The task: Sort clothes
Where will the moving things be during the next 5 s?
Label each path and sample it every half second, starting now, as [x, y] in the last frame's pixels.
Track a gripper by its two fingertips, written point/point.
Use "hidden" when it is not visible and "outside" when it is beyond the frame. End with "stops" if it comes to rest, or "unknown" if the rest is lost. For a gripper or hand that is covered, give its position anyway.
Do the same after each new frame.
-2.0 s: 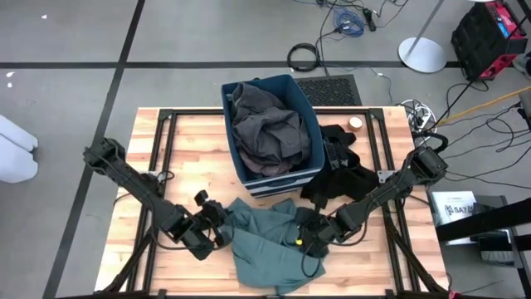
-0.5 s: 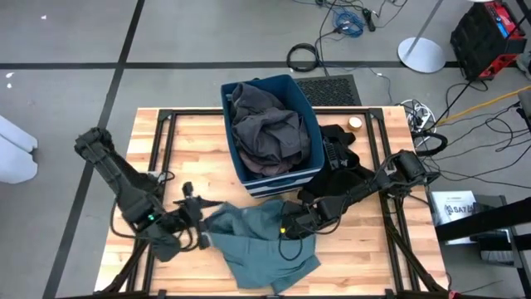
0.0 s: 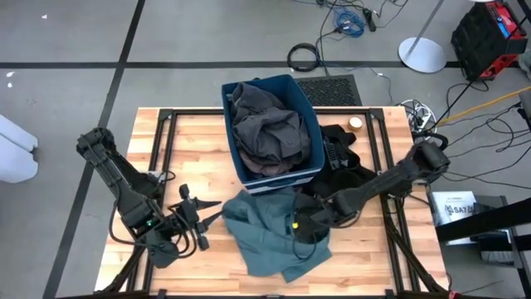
teal shirt: [276, 233] [270, 237] [269, 238] [269, 239] [269, 239] [269, 241] [270, 244] [270, 244] [269, 245] [263, 243] [253, 219]
robot's left gripper: [222, 202]/[225, 211] [229, 219]/[232, 228] [234, 231]/[236, 239] [255, 226]/[255, 234] [258, 224]/[256, 237] [262, 220]/[258, 237] [262, 229]/[257, 245] [259, 233]/[256, 241] [257, 236]/[256, 238] [257, 236]/[256, 239] [251, 223]/[250, 226]
robot's right gripper: [297, 207]/[297, 207] [271, 219]/[271, 219] [257, 231]/[257, 231] [257, 233]/[257, 233] [257, 233]/[257, 233] [257, 236]/[257, 236] [258, 238]/[258, 238] [264, 239]/[264, 229] [286, 226]/[287, 214] [302, 218]/[305, 207] [312, 214]/[315, 204]

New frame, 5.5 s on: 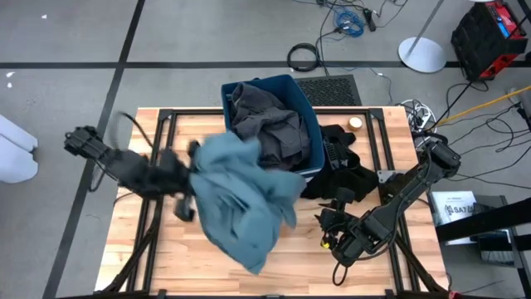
teal shirt: [243, 195] [207, 120] [209, 90] [236, 90] [263, 90] [257, 98] [240, 105] [272, 116] [276, 120] [274, 132] [270, 142]
robot's left gripper: [229, 173]/[228, 176] [162, 74]/[163, 77] [240, 32]/[241, 34] [270, 57]/[272, 59] [230, 55]/[232, 57] [233, 74]/[235, 76] [226, 78]/[228, 80] [277, 85]/[278, 88] [287, 83]/[288, 85] [264, 109]/[265, 111] [266, 141]/[266, 143]
robot's right gripper: [316, 214]/[319, 204] [316, 213]/[319, 204] [316, 209]/[320, 200] [322, 219]/[326, 209] [326, 220]/[330, 211] [329, 214]/[333, 205] stops

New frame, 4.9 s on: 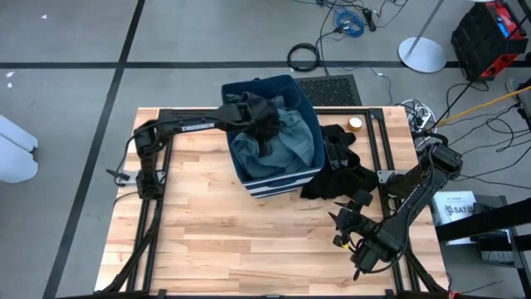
teal shirt: [273, 141] [248, 147] [234, 149] stops
blue striped fabric bin: [273, 135] [248, 139] [232, 141] stops
dark gray garment: [269, 131] [246, 136] [231, 138] stops
robot's left gripper: [269, 137]/[270, 139] [250, 148]/[250, 150] [232, 144]/[232, 146] [234, 145]/[233, 151] [233, 129]/[233, 141] [232, 114]/[235, 128] [238, 159]/[238, 175] [239, 212]/[240, 229] [255, 231]/[255, 247] [257, 230]/[257, 247] [259, 225]/[259, 241]
robot's right gripper: [330, 211]/[334, 203] [330, 211]/[334, 203] [329, 212]/[334, 203] [329, 212]/[334, 203] [330, 211]/[334, 203] [329, 211]/[334, 202] [326, 200]/[331, 191] [339, 172]/[346, 164] [334, 159]/[341, 153] [329, 160]/[336, 155] [324, 154]/[331, 149]

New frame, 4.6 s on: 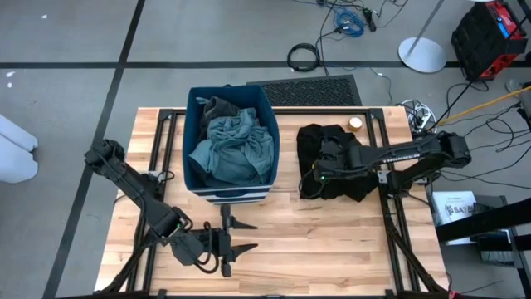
small black printed garment: [339, 149] [339, 149] [339, 149] [340, 148] [341, 149] [334, 161] [320, 180] [307, 199] [297, 211] [287, 225] [281, 232]
robot's left gripper: [258, 228]/[258, 244] [259, 225]/[259, 241] [258, 226]/[258, 242] [258, 226]/[258, 242] [258, 224]/[258, 240] [260, 224]/[260, 240] [264, 229]/[264, 246] [272, 220]/[271, 239] [277, 204]/[278, 223] [281, 201]/[283, 219] [284, 202]/[285, 219]
robot's right gripper: [329, 160]/[335, 155] [325, 153]/[332, 147] [322, 152]/[329, 146] [331, 152]/[337, 147] [346, 155]/[350, 152] [336, 160]/[336, 160] [331, 163]/[331, 163] [315, 172]/[315, 172] [301, 197]/[301, 197] [288, 210]/[288, 210] [283, 211]/[283, 211]

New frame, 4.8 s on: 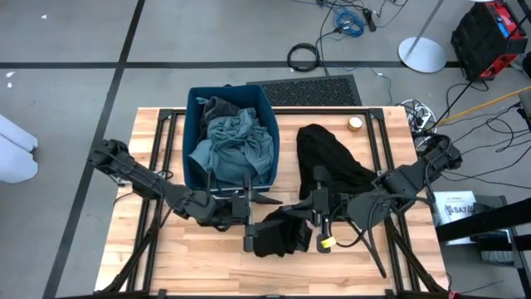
small black printed garment: [281, 233] [280, 231] [278, 230] [277, 230] [275, 238] [272, 242] [270, 245] [270, 245] [284, 238] [291, 235] [293, 235]
robot's left gripper: [283, 202]/[284, 220] [284, 203]/[285, 219] [284, 211]/[284, 212] [284, 214]/[284, 214] [278, 229]/[278, 230] [275, 236]/[275, 237] [275, 235]/[275, 236] [274, 238]/[274, 238] [272, 238]/[272, 239] [282, 219]/[282, 220] [281, 268]/[281, 268]
robot's right gripper: [286, 209]/[286, 209] [279, 214]/[279, 214] [283, 221]/[283, 214] [302, 217]/[302, 202] [321, 226]/[323, 214] [308, 238]/[309, 226] [297, 243]/[298, 231] [293, 232]/[294, 228] [308, 211]/[308, 210] [323, 176]/[323, 176] [324, 242]/[324, 242]

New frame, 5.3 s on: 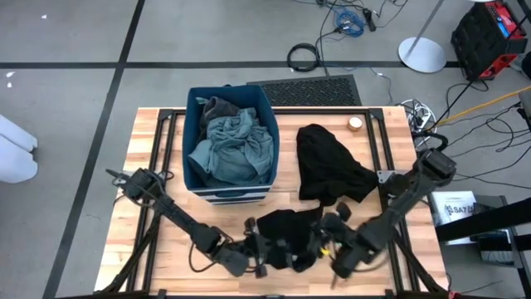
small black printed garment: [290, 238] [288, 236] [288, 236] [288, 236] [288, 236] [290, 234] [298, 228] [281, 236] [277, 240] [279, 244] [283, 244]
robot's left gripper: [279, 243]/[279, 243] [277, 227]/[277, 228] [275, 223]/[278, 235] [263, 216]/[267, 230] [258, 206]/[262, 222] [259, 204]/[263, 220] [258, 207]/[262, 223] [258, 207]/[262, 223] [262, 219]/[263, 236] [269, 238]/[267, 253] [277, 232]/[274, 246]
robot's right gripper: [310, 221]/[310, 221] [307, 213]/[307, 213] [308, 217]/[309, 215] [309, 220]/[316, 213] [312, 221]/[319, 214] [317, 219]/[318, 219] [316, 218]/[316, 218] [288, 227]/[288, 226] [281, 247]/[282, 242] [280, 263]/[280, 257] [282, 272]/[281, 266]

